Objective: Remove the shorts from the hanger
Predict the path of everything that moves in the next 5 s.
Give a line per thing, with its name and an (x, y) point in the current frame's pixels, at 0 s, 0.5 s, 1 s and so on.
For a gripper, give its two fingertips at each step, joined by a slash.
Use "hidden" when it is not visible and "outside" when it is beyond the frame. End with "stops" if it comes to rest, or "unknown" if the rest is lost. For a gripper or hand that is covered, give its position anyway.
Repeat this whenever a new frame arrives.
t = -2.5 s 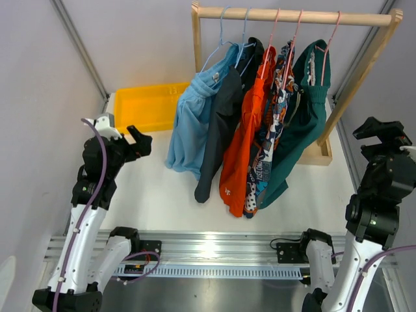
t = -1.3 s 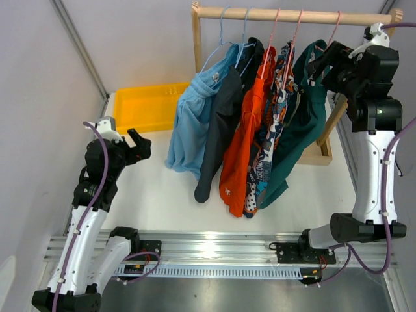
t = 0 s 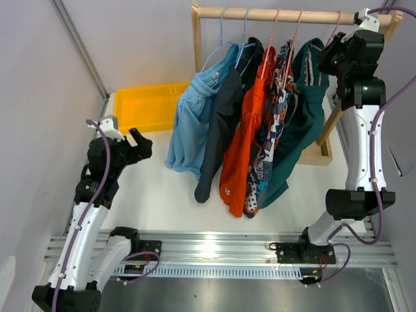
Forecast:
dark green shorts: (297, 121) (303, 122) (312, 130) (310, 145) (306, 150) (298, 162) (291, 177) (276, 202) (264, 221) (251, 228) (217, 218)
multicolour patterned shorts: (271, 131) (272, 133) (273, 132) (273, 132) (273, 132) (272, 130) (271, 130) (269, 128) (268, 125) (266, 123) (264, 125)
orange shorts: (246, 136) (246, 137) (246, 137) (246, 137) (246, 137) (246, 137) (246, 137) (245, 137) (243, 135) (242, 132) (241, 124)
pink wire hanger: (325, 49) (338, 51) (352, 67) (355, 85) (352, 94) (346, 109) (337, 139) (339, 132) (336, 76) (333, 60) (332, 69)
robot's left gripper: (129, 147)/(150, 141) (156, 128)/(181, 130) (256, 122)/(281, 146) (306, 172)/(324, 199) (324, 183)/(326, 185) (289, 213)/(289, 213) (300, 201)/(300, 201) (279, 223)/(279, 223) (246, 274)/(246, 274) (228, 254)/(228, 254) (196, 210)/(196, 210)
robot's right gripper: (319, 55)/(319, 56) (327, 56)/(327, 56) (353, 66)/(353, 66) (348, 88)/(348, 88) (349, 92)/(349, 92) (349, 90)/(349, 90) (328, 135)/(328, 135) (355, 113)/(355, 113) (338, 58)/(338, 58) (334, 43)/(334, 43) (325, 75)/(347, 89)

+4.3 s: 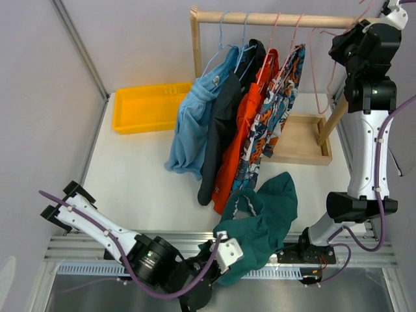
dark green shorts: (259, 227) (237, 231) (183, 196) (108, 127) (122, 115) (138, 105) (143, 100) stops
multicolour patterned shorts: (267, 122) (265, 123) (262, 127) (260, 127) (260, 128) (260, 128) (260, 128) (260, 128) (260, 128) (261, 129) (277, 123)
orange shorts: (242, 134) (242, 128) (240, 117) (235, 126) (236, 127) (236, 128) (237, 129) (237, 129) (237, 129) (238, 129) (243, 129)
black shorts: (226, 118) (224, 117) (222, 109) (216, 116) (217, 116) stops
pink wire hanger: (332, 52) (335, 73) (327, 62) (348, 69) (343, 68) (337, 67) (333, 67) (332, 68) (336, 68) stops
pink wire hanger: (288, 53) (287, 55) (286, 54) (286, 54) (286, 54) (286, 54) (286, 54) (286, 54) (286, 54) (290, 54) (304, 47)
robot's left gripper: (232, 260)/(232, 260) (211, 233)/(211, 233) (153, 159)/(153, 159) (95, 81)/(95, 81) (84, 1)/(84, 1) (122, 22)/(122, 22) (115, 69)/(136, 60) (124, 96)/(150, 89) (129, 144)/(153, 140) (134, 146)/(158, 143) (145, 139)/(169, 141)
robot's right gripper: (338, 39)/(338, 39) (333, 61)/(335, 63) (330, 97)/(353, 112) (326, 113)/(349, 127) (309, 125)/(331, 136) (308, 131)/(330, 142) (306, 130)/(327, 141) (285, 72)/(306, 75) (269, 65)/(292, 73) (269, 67)/(283, 72) (284, 69)/(284, 69)

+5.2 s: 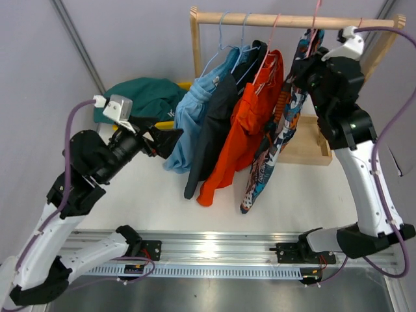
multicolour patterned shorts: (284, 121) (298, 128) (300, 132) (300, 132) (296, 140) (288, 156) (271, 179) (231, 200) (169, 182) (121, 121) (132, 93)
pink wire hanger: (339, 67) (341, 68) (338, 68) (341, 68) (339, 68) (338, 68) (340, 68) (339, 68) (340, 68) (343, 68) (349, 67)
pink wire hanger: (309, 44) (322, 51) (330, 62) (330, 62) (328, 78) (319, 115) (327, 78) (325, 55) (319, 65) (314, 68) (318, 71)
robot's left gripper: (160, 118)/(183, 128) (263, 144)/(278, 167) (290, 148)/(303, 172) (301, 169)/(301, 169) (279, 204)/(279, 204) (291, 144)/(291, 144) (258, 196)/(258, 196) (198, 198)/(198, 198) (149, 138)/(149, 138) (90, 50)/(90, 50) outside
robot's right gripper: (297, 62)/(297, 62) (307, 67)/(307, 67) (314, 76)/(314, 76) (313, 74)/(313, 74) (318, 79)/(318, 80) (307, 112)/(307, 112) (314, 69)/(314, 69) (313, 56)/(313, 56) (303, 77)/(310, 86) (298, 102)/(313, 116) (287, 127)/(302, 139)

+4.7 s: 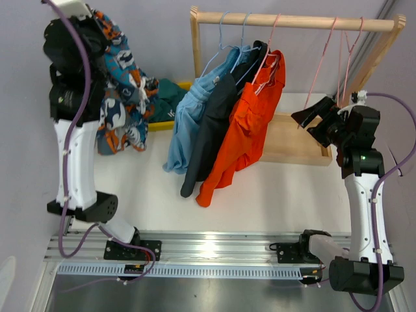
multicolour patterned shorts: (122, 89) (139, 96) (155, 103) stops
pink wire hanger: (346, 68) (351, 66) (356, 65) (351, 65) (362, 69) (372, 74) (361, 68) stops
pink wire hanger: (317, 72) (319, 70) (320, 68) (306, 64) (306, 59) (317, 63) (323, 67) (323, 69) (322, 68) (318, 67) (319, 67)
robot's left gripper: (89, 18)/(89, 18) (137, 32)/(137, 32) (129, 87)/(150, 78) (119, 127)/(143, 119) (124, 151)/(147, 146) (127, 151)/(150, 147) (128, 151)/(151, 147) (129, 151)/(152, 147) (128, 151)/(152, 147) (129, 151)/(152, 147) (139, 145)/(163, 146)
robot's right gripper: (294, 115)/(308, 129) (287, 126)/(301, 138) (290, 111)/(305, 119) (260, 68)/(278, 74) (248, 66)/(268, 74) (288, 93)/(310, 103) (326, 109)/(354, 123) (285, 50)/(310, 61) (252, 60)/(273, 68) (249, 64)/(263, 69) (262, 67)/(262, 67)

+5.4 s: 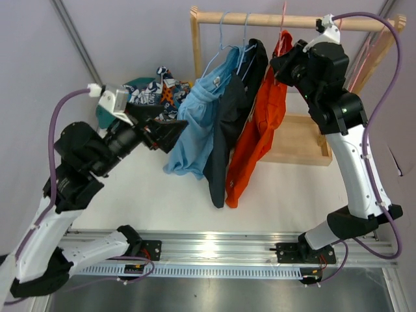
orange shorts: (262, 122) (277, 118) (277, 130) (278, 135) (267, 150) (254, 165) (236, 190) (173, 202) (120, 116) (125, 97) (135, 97)
pink wire hanger: (361, 68) (367, 69) (372, 73) (371, 73) (368, 72) (364, 70) stops
pink wire hanger: (280, 45) (294, 45) (300, 58) (296, 68) (300, 93) (305, 116) (297, 69) (302, 72) (298, 70) (295, 69) (292, 68)
robot's left gripper: (167, 107)/(189, 120) (254, 137)/(268, 159) (273, 140)/(284, 157) (269, 175)/(269, 175) (249, 201)/(249, 201) (255, 148)/(255, 148) (214, 199)/(214, 199) (156, 138)/(156, 138) (83, 49)/(83, 49) outside (134, 57)/(140, 55)
robot's right gripper: (275, 61)/(275, 61) (286, 61)/(286, 61) (292, 73)/(292, 73) (291, 74)/(291, 74) (295, 82)/(295, 82) (300, 108)/(300, 108) (297, 56)/(297, 56) (295, 71)/(298, 75) (288, 105)/(303, 118) (269, 143)/(283, 152) (265, 147)/(279, 150)

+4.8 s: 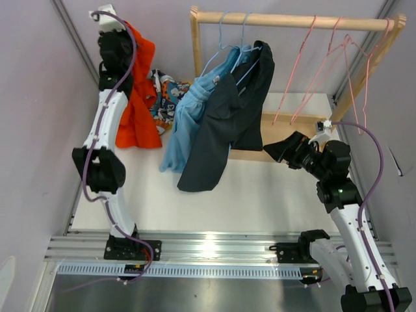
orange shorts: (135, 94) (135, 105) (134, 109) stops
black shorts: (228, 118) (228, 118) (228, 118) (228, 118) (228, 118) (239, 107) (242, 96) (246, 95) (249, 104) (248, 114) (242, 117)
light blue wire hanger: (244, 52) (244, 52) (244, 52) (244, 52) (244, 52) (240, 44) (244, 38) (252, 39) (260, 47) (262, 59) (257, 66)
robot's left gripper: (125, 29)/(125, 29) (132, 92)/(151, 84) (105, 101)/(129, 92) (119, 154)/(142, 149) (121, 161)/(144, 156) (123, 161)/(146, 156) (148, 133)/(170, 139) (221, 135)/(238, 151) (247, 138)/(249, 139) (237, 162)/(237, 162) (230, 172)/(230, 172)
robot's right gripper: (265, 147)/(278, 152) (272, 139)/(285, 139) (263, 90)/(277, 85) (235, 57)/(254, 58) (221, 62)/(240, 64) (230, 63)/(230, 63) (235, 52)/(235, 52) (244, 59)/(244, 59) (252, 66)/(252, 66) (257, 65)/(257, 65) (255, 71)/(255, 71)

